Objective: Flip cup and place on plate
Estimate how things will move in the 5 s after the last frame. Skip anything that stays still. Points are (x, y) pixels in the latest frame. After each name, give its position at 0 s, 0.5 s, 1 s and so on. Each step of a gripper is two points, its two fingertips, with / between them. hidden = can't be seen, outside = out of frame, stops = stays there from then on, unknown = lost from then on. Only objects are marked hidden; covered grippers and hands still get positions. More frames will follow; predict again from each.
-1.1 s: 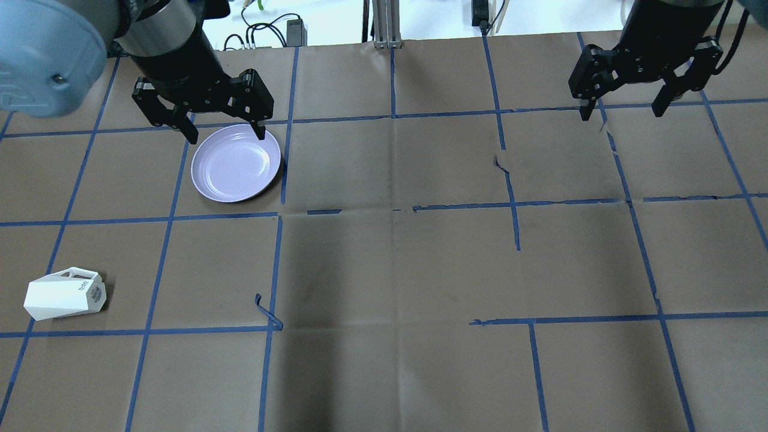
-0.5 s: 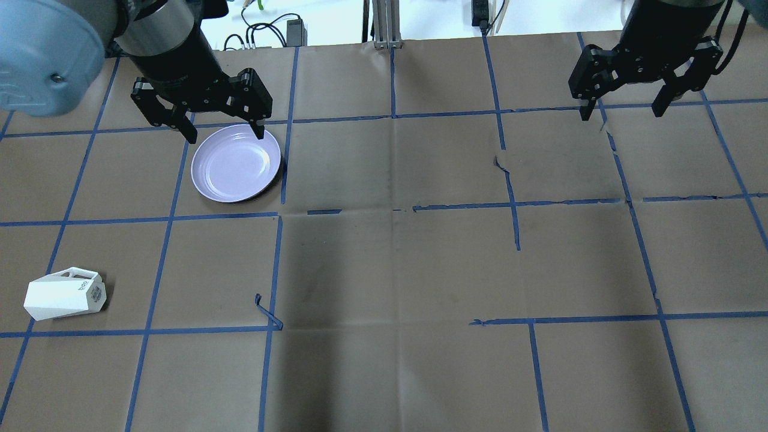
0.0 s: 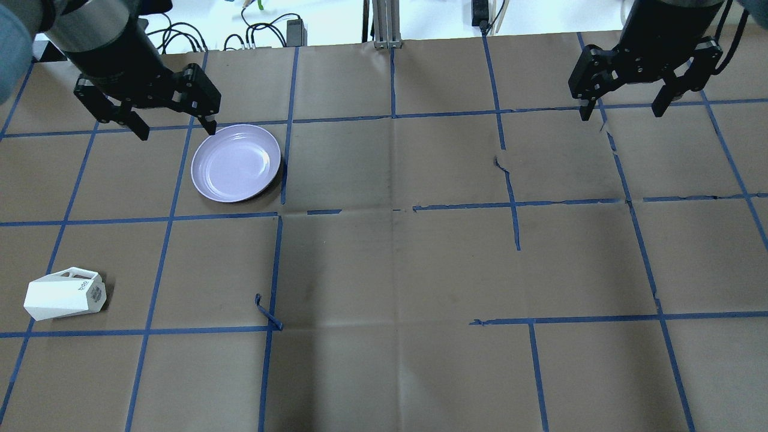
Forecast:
white faceted cup: (65, 294) (65, 294) (65, 294) (65, 294) (65, 294) (65, 294) (65, 294) (65, 294) (65, 294) (49, 286) (18, 271)
robot's left gripper: (153, 134)/(214, 130) (13, 150)/(73, 147) outside outside outside outside (25, 292)/(5, 284) (46, 289)/(20, 278) (52, 288)/(32, 280) (40, 283)/(38, 282) outside

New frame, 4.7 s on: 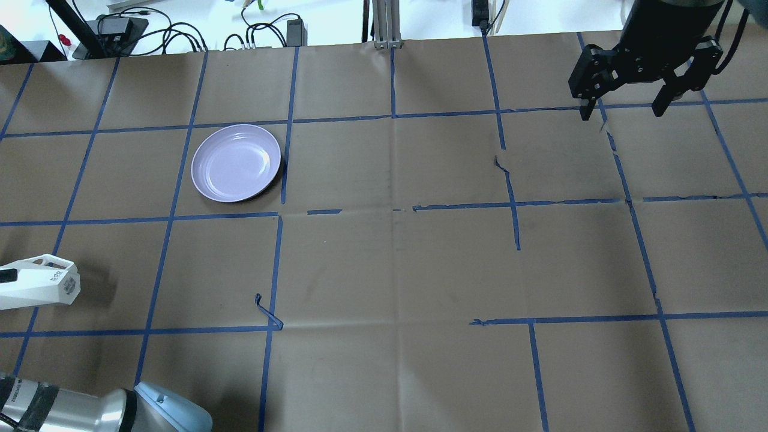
white faceted cup: (36, 282) (2, 262) (4, 205) (68, 143) (135, 108) (186, 109) (213, 128) (226, 145) (233, 155) stops
robot's left gripper: (17, 274)/(16, 274) outside outside (66, 123)/(68, 122) (171, 87)/(174, 87) (212, 95)/(214, 95) (237, 130)/(239, 131) (243, 142)/(247, 143) (211, 130)/(241, 137) (163, 125)/(214, 133) (162, 135)/(224, 128)

